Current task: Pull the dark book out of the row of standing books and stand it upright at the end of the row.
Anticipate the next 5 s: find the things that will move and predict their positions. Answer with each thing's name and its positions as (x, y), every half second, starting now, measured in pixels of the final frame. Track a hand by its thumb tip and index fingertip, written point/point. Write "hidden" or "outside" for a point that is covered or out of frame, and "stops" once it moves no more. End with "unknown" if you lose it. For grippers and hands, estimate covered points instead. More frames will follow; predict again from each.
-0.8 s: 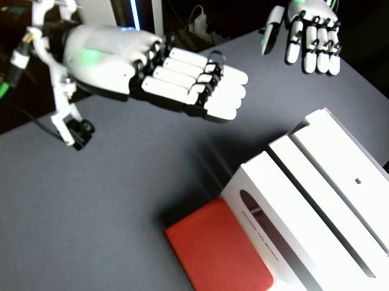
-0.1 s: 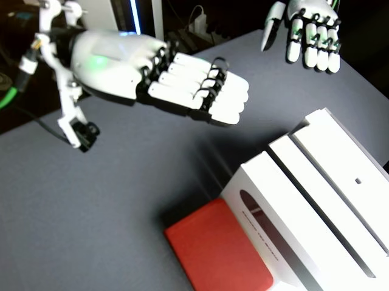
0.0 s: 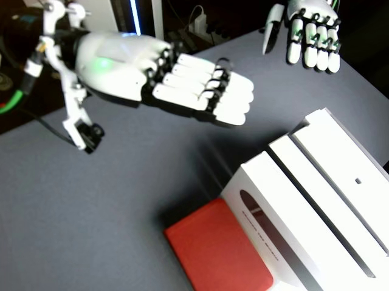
dark book titled LET IT BE: (300, 213) (300, 213) (299, 211) (295, 197) (291, 184) (263, 153) (247, 144) (242, 145) (238, 149) (236, 159) (235, 164)
left robot hand: (191, 76)/(251, 86) (219, 96)/(287, 122) (240, 109)/(314, 147) (231, 95)/(302, 126) (222, 82)/(291, 104) (196, 52)/(250, 76) (177, 39)/(221, 74) (172, 36)/(209, 78) (170, 32)/(205, 74) (167, 24)/(213, 41) (158, 15)/(215, 16)
right robot hand: (265, 52)/(293, 62) (265, 51)/(293, 62) (265, 51)/(294, 62) (267, 53)/(295, 62) (269, 54)/(297, 62) (270, 52)/(301, 62) (272, 53)/(304, 61) stops

